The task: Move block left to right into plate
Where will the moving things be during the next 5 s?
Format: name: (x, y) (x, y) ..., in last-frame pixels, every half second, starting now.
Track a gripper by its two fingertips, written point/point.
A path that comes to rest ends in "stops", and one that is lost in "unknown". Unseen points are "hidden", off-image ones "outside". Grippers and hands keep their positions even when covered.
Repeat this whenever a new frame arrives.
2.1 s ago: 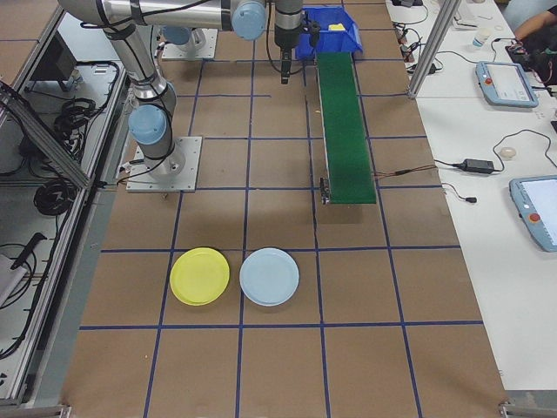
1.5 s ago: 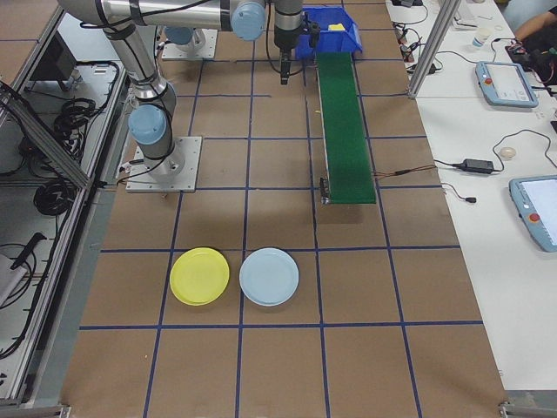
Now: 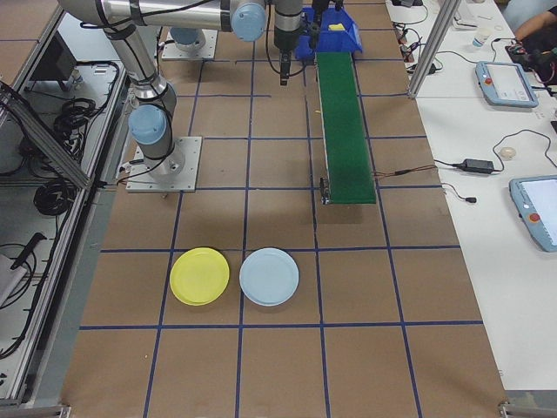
purple block: hidden hidden (336, 27) (336, 41) (337, 58) hidden hidden hidden hidden hidden hidden
left gripper: (284, 85)/(284, 81) (284, 85)/(284, 81) (284, 85)/(284, 81) (284, 85)/(284, 81) (286, 85)/(286, 81) (309, 91)/(309, 86) (332, 97)/(332, 92) (341, 100)/(341, 95) (339, 103)/(340, 97) stops
right gripper: (315, 31)/(316, 27) (326, 31)/(326, 26) (337, 30)/(337, 25) (339, 42)/(339, 37) (339, 56)/(339, 50) (338, 43)/(338, 39) (338, 31)/(338, 27) (338, 27)/(338, 22) (339, 28)/(339, 23) (340, 29)/(340, 25) (336, 33)/(336, 28)

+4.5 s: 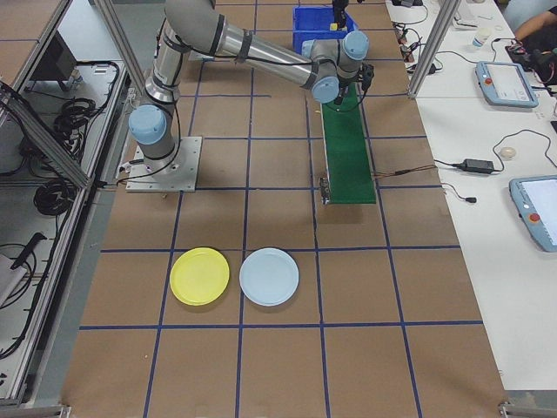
purple block: hidden hidden (345, 97) (350, 105) (355, 113) (353, 136) (330, 203) (297, 251) (276, 272) stops
yellow block: (336, 30) (335, 32) (334, 34) hidden hidden hidden (334, 74) (335, 77) (335, 83) (336, 86) hidden
left gripper: (338, 104)/(339, 98) (339, 104)/(340, 98) (342, 107)/(342, 100) (348, 113)/(347, 106) (355, 120)/(353, 113) (354, 142)/(351, 134) (334, 209)/(326, 199) (300, 259)/(293, 248) (282, 275)/(277, 265) (298, 253)/(292, 244) (314, 206)/(311, 197)

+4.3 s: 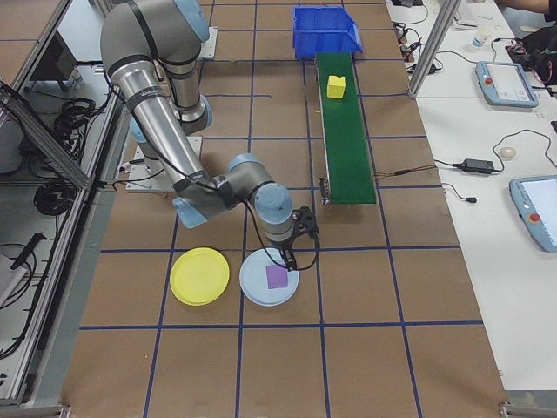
yellow block: (336, 86) hidden hidden hidden hidden (339, 118) (343, 123) (348, 132) (353, 140) (309, 186) (259, 236)
left gripper: (292, 269)/(286, 259) (309, 221)/(305, 212) (325, 174)/(323, 165) (338, 135)/(338, 127) (341, 133)/(341, 125) (343, 130)/(343, 122) (348, 131)/(347, 123) (355, 134)/(352, 127) (361, 137)/(357, 130) (319, 185)/(315, 177) (271, 239)/(267, 230)

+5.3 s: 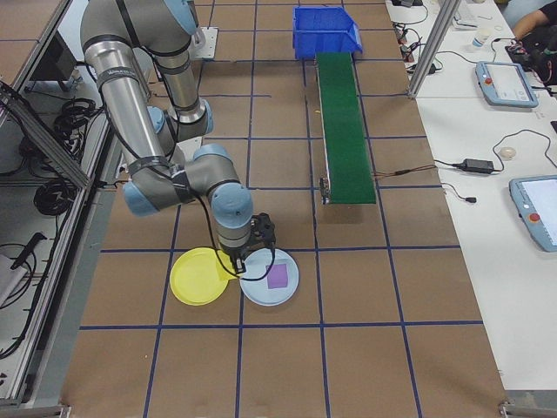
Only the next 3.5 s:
yellow block: (228, 267) (220, 272) (212, 276) (208, 279) stops
left gripper: (240, 273)/(237, 263) (233, 276)/(229, 266) (225, 279)/(222, 270) (239, 246)/(237, 238) (277, 174)/(276, 167) (315, 101)/(315, 96) (308, 88)/(308, 83) (302, 80)/(302, 76)

